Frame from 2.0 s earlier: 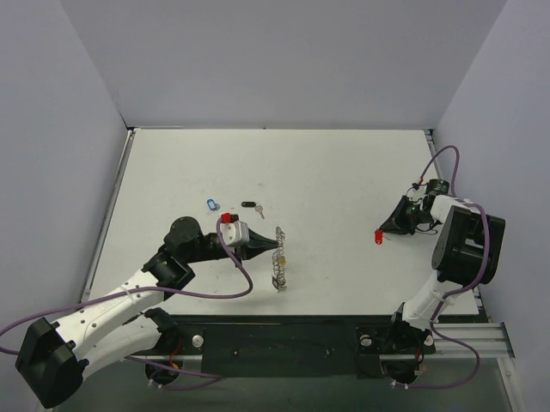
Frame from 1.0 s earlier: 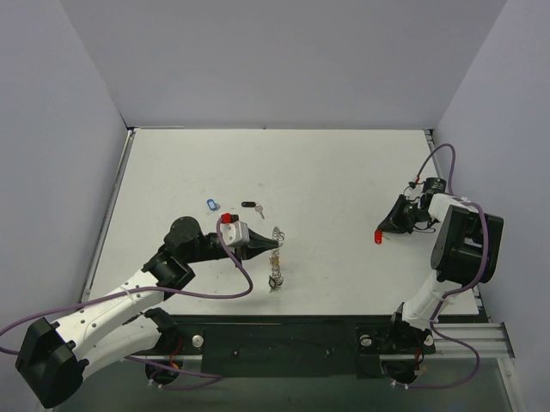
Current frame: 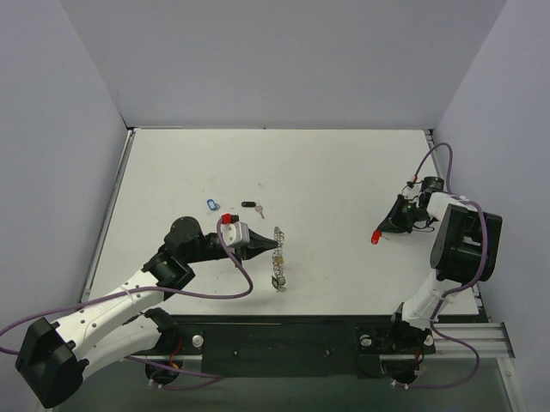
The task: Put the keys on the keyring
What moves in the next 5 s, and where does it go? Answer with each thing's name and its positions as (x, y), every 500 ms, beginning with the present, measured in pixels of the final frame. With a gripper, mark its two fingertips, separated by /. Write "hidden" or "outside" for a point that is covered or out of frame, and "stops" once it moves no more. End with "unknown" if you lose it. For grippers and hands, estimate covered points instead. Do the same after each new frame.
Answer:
large metal keyring with wire loops: (278, 257) (274, 257) (276, 244) (284, 243) (285, 245) (284, 246) (282, 247) (288, 251) stops
key with red tag: (377, 235) (375, 230) (381, 197) (358, 223) (331, 234) (312, 242) (304, 245) (300, 244) stops
robot's left gripper: (277, 244)/(277, 244) (276, 243)/(276, 243) (277, 229)/(277, 229) (285, 234)/(285, 234) (286, 241)/(286, 241) (285, 236)/(285, 236) (283, 235)/(283, 235) (285, 238)/(285, 238) stops
robot's right gripper: (379, 228)/(381, 230) (376, 222)/(378, 223) (383, 192)/(385, 189) (350, 242)/(350, 239) (319, 234)/(320, 231) (312, 247)/(311, 244) (302, 246)/(301, 243) (299, 238)/(299, 235) (297, 239)/(297, 236) stops

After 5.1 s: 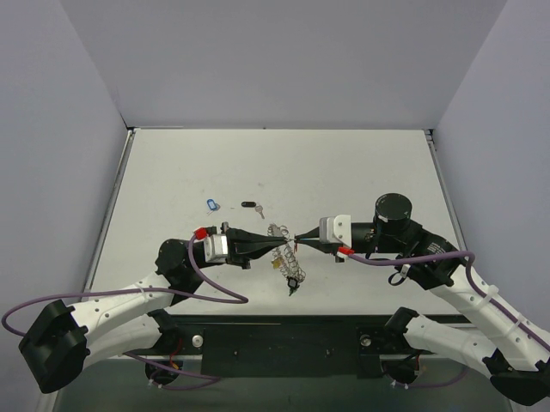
large metal keyring with wire loops: (286, 253) (288, 251) (287, 253) (288, 253) (287, 254) (287, 254) (286, 250) (294, 253) (307, 260) (321, 267) (321, 261)
key with red tag: (296, 244) (296, 244) (293, 244) (293, 245) (294, 245) (295, 244) (293, 242) (303, 245) (318, 252) (328, 257) (330, 255)
robot's left gripper: (286, 240)/(286, 240) (286, 240)/(286, 240) (286, 240)/(286, 240) (287, 242)/(287, 242) (287, 243)/(287, 243) (287, 243)/(287, 243) (285, 237)/(285, 237) (285, 231)/(285, 231) (312, 248)/(312, 248) (323, 252)/(323, 252) (323, 247)/(323, 247)
robot's right gripper: (294, 240)/(294, 236) (294, 239)/(294, 236) (291, 240)/(291, 236) (291, 240)/(291, 237) (291, 240)/(292, 237) (294, 237)/(294, 234) (292, 235)/(293, 232) (300, 227)/(307, 209) (335, 226)/(339, 204) (343, 244)/(346, 224) (339, 249)/(341, 233)

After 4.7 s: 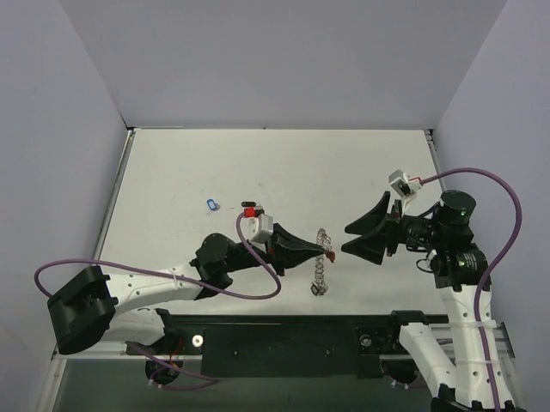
robot's right gripper: (342, 244)/(345, 227) (334, 251)/(334, 236) (330, 250)/(329, 235) (328, 250)/(327, 240) stops

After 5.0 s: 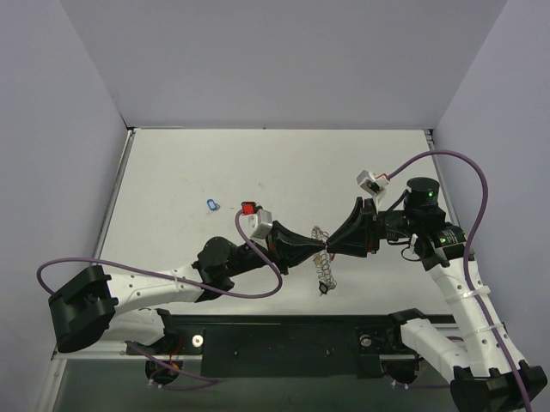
large metal keyring with wire loops: (323, 257) (321, 258) (320, 259) (321, 261) (318, 262) (313, 263) stops
robot's left gripper: (325, 244)/(325, 244) (324, 244)/(324, 244) (324, 243)/(324, 243) (324, 245)/(324, 245) (309, 231)/(312, 240) (300, 212)/(304, 230) (322, 227)/(316, 243) (326, 229)/(322, 240) (322, 239)/(319, 247) stops

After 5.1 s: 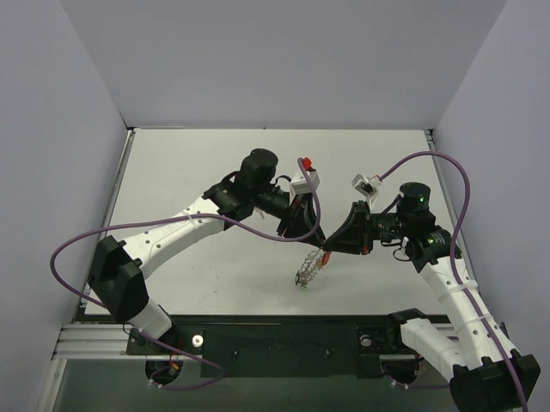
large metal keyring with wire loops: (311, 264) (309, 265) (309, 269) (314, 271) (313, 270) (306, 268) (306, 266) (320, 267) (328, 266) stops
key with red tag: (326, 257) (326, 258) (320, 262) (321, 262) (320, 260) (314, 259) (314, 258) (325, 257) (334, 256) stops
robot's left gripper: (324, 240)/(323, 245) (323, 244)/(323, 244) (315, 251)/(315, 251) (315, 255)/(315, 255) (316, 260)/(316, 260) (309, 263)/(309, 263) (316, 256)/(316, 256) (325, 250)/(325, 250) (330, 249)/(330, 249) (332, 247)/(332, 247) (333, 246)/(333, 246)
robot's right gripper: (323, 246)/(322, 245) (323, 247)/(323, 246) (325, 247)/(325, 240) (327, 248)/(328, 240) (333, 244)/(335, 234) (341, 262)/(345, 243) (344, 290)/(340, 266) (348, 273)/(346, 258) (344, 259)/(343, 247) (340, 258)/(339, 249) (339, 257)/(338, 248)

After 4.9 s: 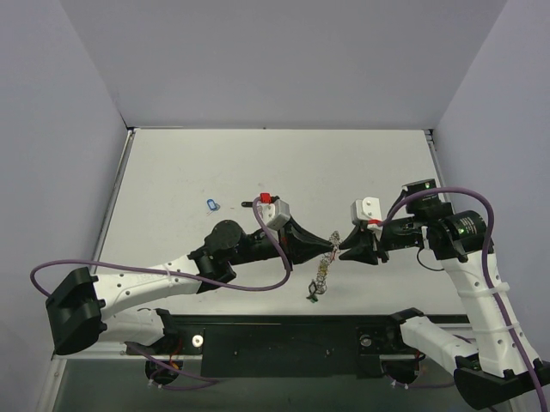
large metal keyring with wire loops: (327, 263) (327, 261) (326, 258) (323, 254) (326, 257) (321, 274) (325, 271) (325, 275) (328, 269) (329, 268) (329, 274)
key with red tag: (336, 252) (336, 252) (335, 252) (332, 248) (332, 248) (328, 263) (331, 266) stops
robot's left gripper: (333, 246)/(333, 246) (333, 244)/(333, 244) (331, 242)/(331, 242) (328, 236)/(328, 236) (330, 238)/(330, 238) (325, 256)/(325, 256) (329, 262)/(329, 262) (332, 260)/(332, 260) (334, 259)/(334, 259) (334, 260)/(334, 260) (331, 252)/(332, 260)
robot's right gripper: (339, 257)/(339, 248) (338, 253)/(338, 249) (338, 251)/(338, 248) (334, 249)/(334, 246) (333, 253)/(333, 249) (345, 270)/(344, 250) (339, 270)/(337, 259) (337, 268)/(337, 259) (336, 267)/(336, 261) (335, 265)/(335, 262) (333, 259)/(333, 256)

